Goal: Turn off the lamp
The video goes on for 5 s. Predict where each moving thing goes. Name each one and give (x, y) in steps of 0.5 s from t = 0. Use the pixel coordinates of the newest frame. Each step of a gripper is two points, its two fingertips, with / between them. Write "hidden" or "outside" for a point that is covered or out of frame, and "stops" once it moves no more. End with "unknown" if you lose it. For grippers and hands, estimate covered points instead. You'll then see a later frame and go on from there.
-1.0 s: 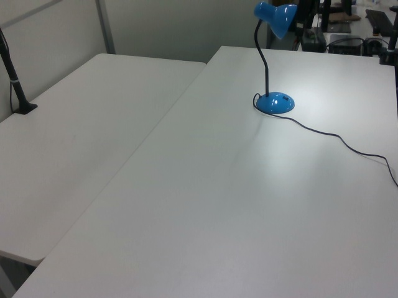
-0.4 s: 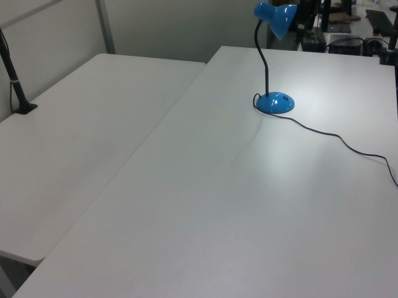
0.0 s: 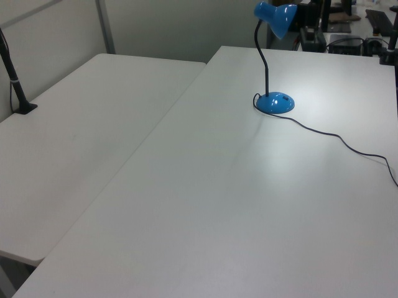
gripper: (315, 31)/(310, 40) (320, 49)/(325, 61) (317, 74)/(318, 79) (302, 93)/(302, 93) (292, 96)/(292, 96) (288, 96)/(287, 96) (287, 97)/(287, 97) (289, 98)/(289, 99) (309, 104)/(309, 105) (338, 57)/(341, 61) (331, 30)/(329, 37)

